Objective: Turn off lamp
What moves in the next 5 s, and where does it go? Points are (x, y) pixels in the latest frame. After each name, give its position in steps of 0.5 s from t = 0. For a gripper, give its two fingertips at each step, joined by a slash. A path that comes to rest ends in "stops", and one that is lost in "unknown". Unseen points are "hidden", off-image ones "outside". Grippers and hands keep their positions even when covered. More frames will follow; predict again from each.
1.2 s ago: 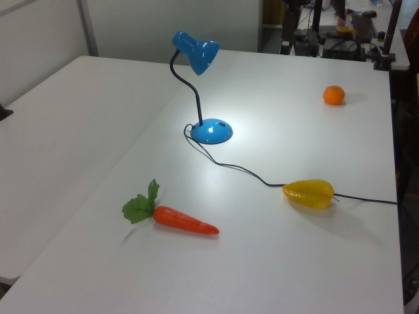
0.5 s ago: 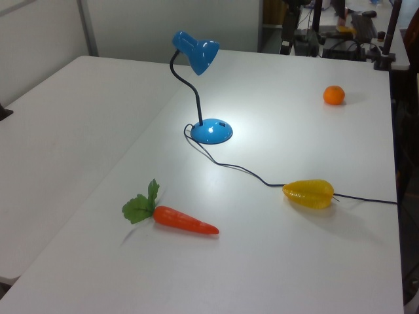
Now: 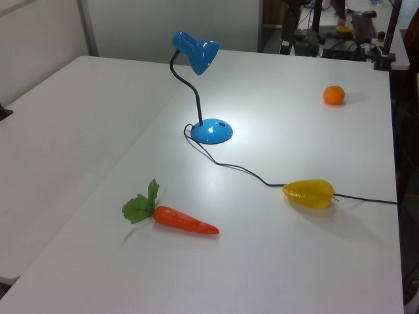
gripper: (288, 42)/(283, 53) (286, 47)/(283, 55) (284, 52)/(284, 53) (284, 53)/(284, 53) (287, 61)/(286, 61) (293, 80)/(293, 81) (278, 102)/(278, 102) (266, 113)/(266, 114) (253, 118)/(253, 118) (240, 118)/(240, 118) (230, 118)/(230, 118)

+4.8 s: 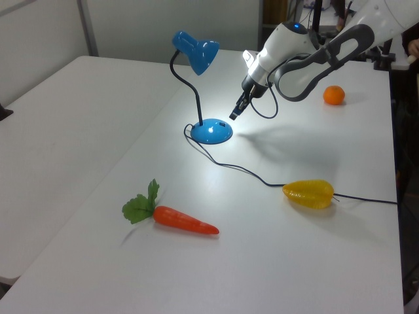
gripper: (233, 118)/(233, 118) (226, 121)/(226, 121) (227, 125)/(226, 125) (227, 125)/(226, 125) (227, 126)/(227, 126) (227, 125)/(227, 126) (236, 126)/(236, 127) (262, 108)/(259, 112) (287, 71)/(275, 80) (312, 34)/(298, 41) (308, 34)/(294, 43)

